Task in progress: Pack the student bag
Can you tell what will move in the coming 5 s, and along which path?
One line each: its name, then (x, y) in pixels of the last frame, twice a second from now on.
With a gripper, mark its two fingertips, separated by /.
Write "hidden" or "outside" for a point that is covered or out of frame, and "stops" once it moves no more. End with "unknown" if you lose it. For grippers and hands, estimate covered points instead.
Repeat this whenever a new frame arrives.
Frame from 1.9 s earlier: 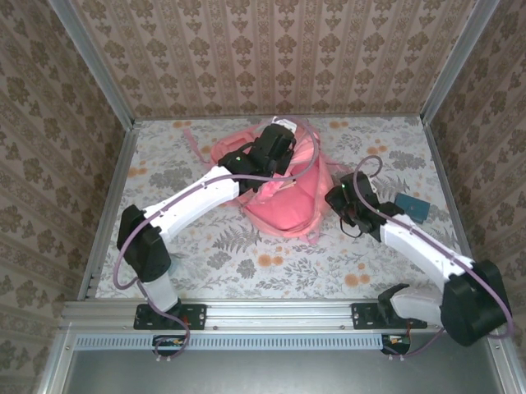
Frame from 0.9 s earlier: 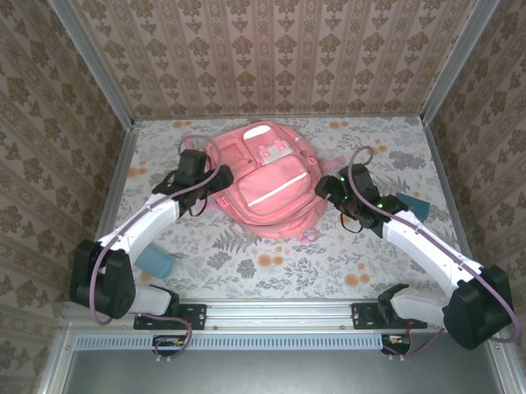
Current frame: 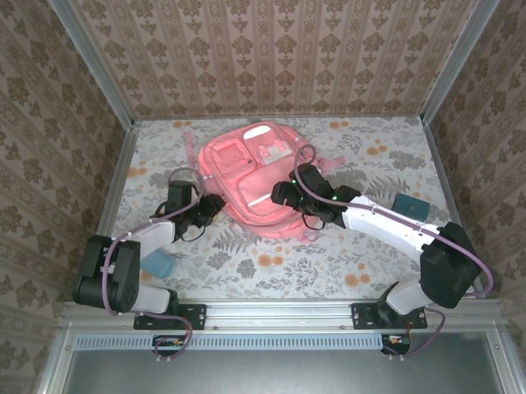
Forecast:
pink backpack: (260, 179) (260, 179) (261, 179) (269, 172) (284, 167) stops
robot's left gripper: (219, 210)/(224, 203) (222, 211)/(225, 207) (228, 210)/(229, 208) (242, 203)/(242, 203) (266, 196)/(266, 196) (267, 197)/(267, 197) (268, 197)/(268, 197) (270, 194)/(270, 194) (272, 194)/(272, 194) (272, 193)/(272, 193) (265, 193)/(265, 193)
robot's right gripper: (277, 193)/(301, 200) (274, 193)/(297, 200) (267, 196)/(289, 201) (256, 214)/(274, 213) (269, 219)/(280, 219) (275, 210)/(282, 211) (270, 210)/(279, 210) (274, 203)/(283, 203) (283, 201)/(292, 202) (288, 201)/(290, 201) (313, 213)/(314, 213)

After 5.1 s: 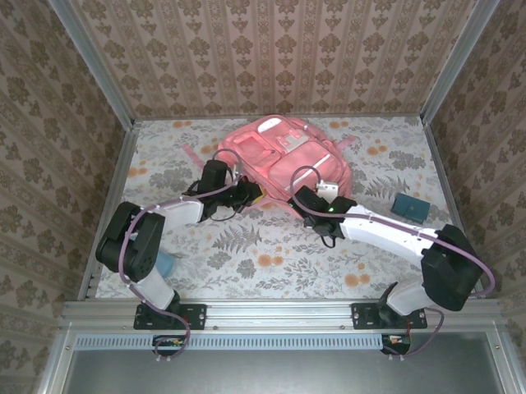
pink backpack: (284, 166) (284, 165) (283, 165) (279, 164) (275, 165) (271, 167) stops
robot's left gripper: (263, 193)/(263, 193) (261, 192)/(261, 192) (260, 192)/(260, 192) (251, 191)/(251, 191) (223, 193)/(230, 184) (224, 208)/(230, 197) (233, 207)/(237, 200) (239, 208)/(239, 207) (236, 206)/(236, 206) (244, 203)/(244, 203) (245, 203)/(245, 203)
robot's right gripper: (320, 214)/(322, 214) (305, 215)/(319, 214) (310, 215)/(314, 214) (312, 211)/(314, 211) (260, 221)/(262, 220) (243, 218)/(245, 218) (244, 223)/(246, 222) (264, 218)/(265, 218) (274, 224)/(277, 224) (257, 224)/(269, 222) (261, 216)/(268, 216)

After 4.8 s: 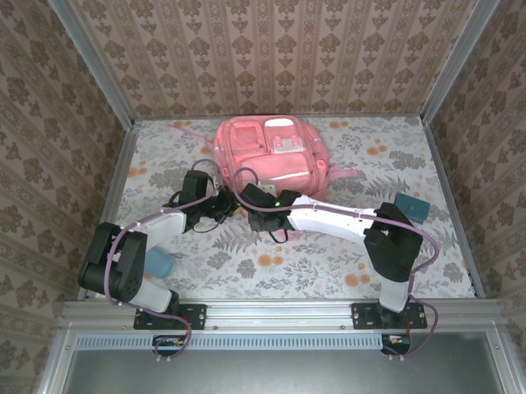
pink backpack: (271, 170) (271, 170) (271, 170) (271, 170) (265, 170) stops
robot's left gripper: (245, 203)/(245, 203) (245, 204)/(245, 204) (245, 204)/(245, 204) (239, 203)/(239, 203) (220, 202)/(225, 197) (207, 204)/(215, 193) (220, 209)/(226, 199) (229, 211)/(229, 211) (224, 210)/(224, 210) (225, 206)/(225, 206) (229, 203)/(229, 203)
robot's right gripper: (258, 220)/(268, 219) (265, 215)/(267, 215) (265, 215)/(267, 214) (283, 216)/(283, 216) (283, 216)/(284, 216) (240, 214)/(240, 214) (238, 218)/(238, 218) (247, 224)/(247, 224) (294, 220)/(295, 220) (252, 223)/(266, 222) (253, 204)/(270, 206)

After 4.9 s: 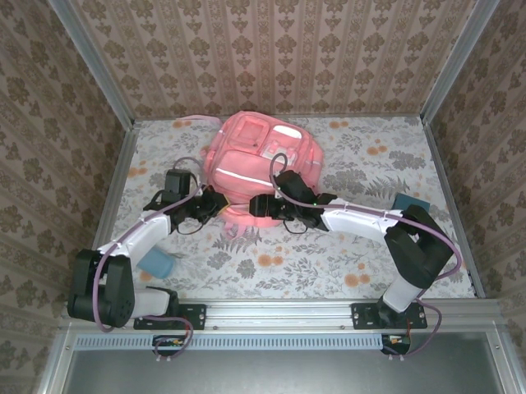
robot's left gripper: (229, 203)/(229, 203) (232, 203)/(232, 203) (235, 202)/(235, 202) (235, 202)/(235, 202) (235, 202)/(235, 202) (235, 202)/(235, 202) (235, 206)/(235, 206) (230, 204)/(230, 204) (228, 205)/(228, 205) (219, 206)/(233, 199) (249, 182)/(270, 196)
robot's right gripper: (252, 206)/(269, 208) (257, 204)/(272, 205) (257, 211)/(274, 213) (254, 207)/(270, 210) (259, 210)/(264, 210) (258, 211)/(263, 211) (268, 217)/(268, 217) (304, 205)/(305, 205) (316, 190)/(316, 190) (307, 191)/(330, 193) (307, 182)/(333, 187)

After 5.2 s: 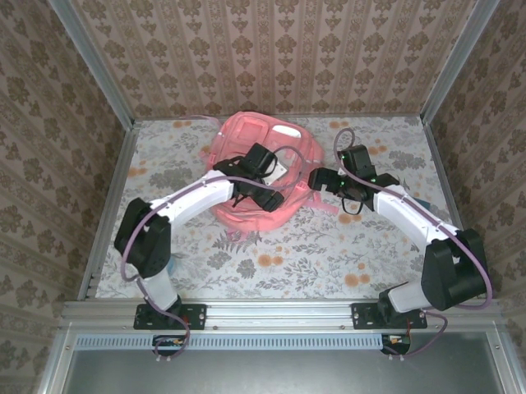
pink backpack: (262, 171) (261, 171) (258, 172) (257, 176) (256, 179) (256, 179) (256, 179) (256, 180) stops
robot's left gripper: (258, 183)/(275, 200) (266, 187)/(274, 197) (260, 185)/(261, 186) (255, 185)/(256, 187) (251, 186)/(252, 187) (251, 186)/(252, 187) (252, 185)/(253, 186) (252, 186)/(254, 187) (248, 188)/(249, 189) stops
robot's right gripper: (313, 180)/(339, 187) (315, 184)/(340, 193) (300, 171)/(319, 180) (292, 175)/(304, 177) (290, 184)/(296, 183) (287, 187)/(291, 186) (295, 181)/(295, 181) (292, 184)/(300, 180) (290, 190)/(295, 186) (290, 189)/(291, 188) (293, 189)/(295, 186)

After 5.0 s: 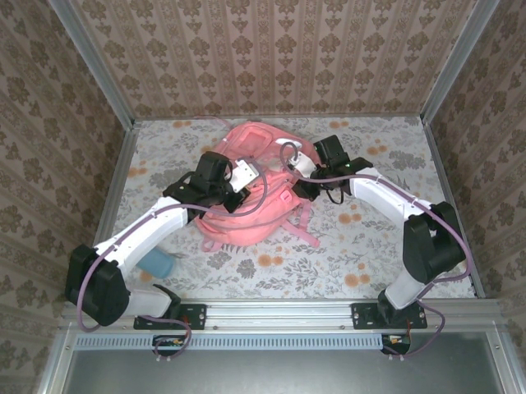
pink backpack: (255, 183) (254, 184) (254, 183) (257, 181) (260, 178) (263, 176) (267, 174) stops
robot's left gripper: (246, 189)/(247, 190) (247, 189)/(248, 191) (248, 188)/(249, 190) (249, 190)/(250, 191) (252, 188)/(253, 189) (258, 185)/(259, 186) (265, 180)/(266, 181) stops
robot's right gripper: (293, 189)/(295, 186) (288, 191)/(295, 183) (290, 187)/(291, 185) (292, 193)/(293, 192) (292, 188)/(292, 188) (275, 198)/(275, 198) (271, 203)/(278, 202) (285, 178)/(294, 187) (279, 178)/(283, 184) (283, 171)/(289, 182) (278, 175)/(281, 183)

